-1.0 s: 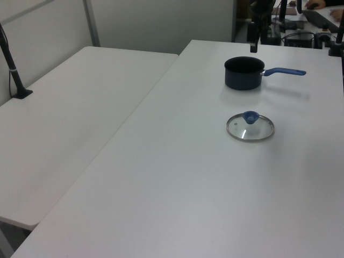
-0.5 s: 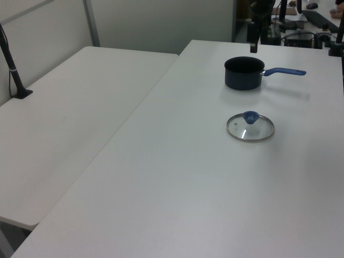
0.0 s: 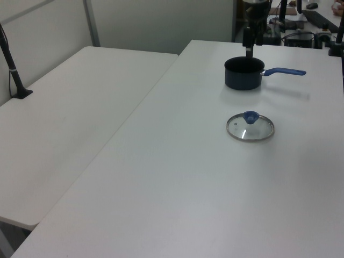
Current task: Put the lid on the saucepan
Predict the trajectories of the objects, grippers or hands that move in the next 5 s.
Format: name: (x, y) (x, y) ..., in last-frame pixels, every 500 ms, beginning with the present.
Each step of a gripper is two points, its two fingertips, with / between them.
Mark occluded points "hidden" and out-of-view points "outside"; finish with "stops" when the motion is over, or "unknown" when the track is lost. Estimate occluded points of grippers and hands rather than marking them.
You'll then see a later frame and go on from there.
glass lid with blue knob: (250, 126) (250, 126) (250, 126) (250, 126) (250, 126) (250, 126) (250, 125) (249, 117) (252, 86) (258, 64) (254, 63)
gripper: (259, 46)/(250, 57) (253, 66)/(246, 78) (259, 93)/(253, 107) (257, 105)/(252, 119) (254, 109)/(248, 124) (253, 113)/(249, 125) (253, 114)/(249, 124) (251, 106)/(248, 116) (253, 73)/(249, 82) (262, 52)/(257, 60) (259, 53)/(252, 60)

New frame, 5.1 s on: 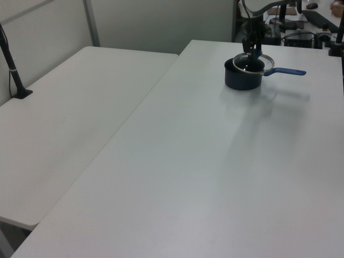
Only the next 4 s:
glass lid with blue knob: (254, 63) (250, 61) (245, 60) (245, 60) (246, 63) stops
gripper: (258, 52)/(251, 59) (255, 50)/(248, 57) (251, 50)/(243, 56) (251, 51)/(243, 58) (251, 54)/(243, 61) (252, 54)/(242, 62) (252, 49)/(240, 59) (255, 47)/(245, 57) (256, 55)/(247, 67)

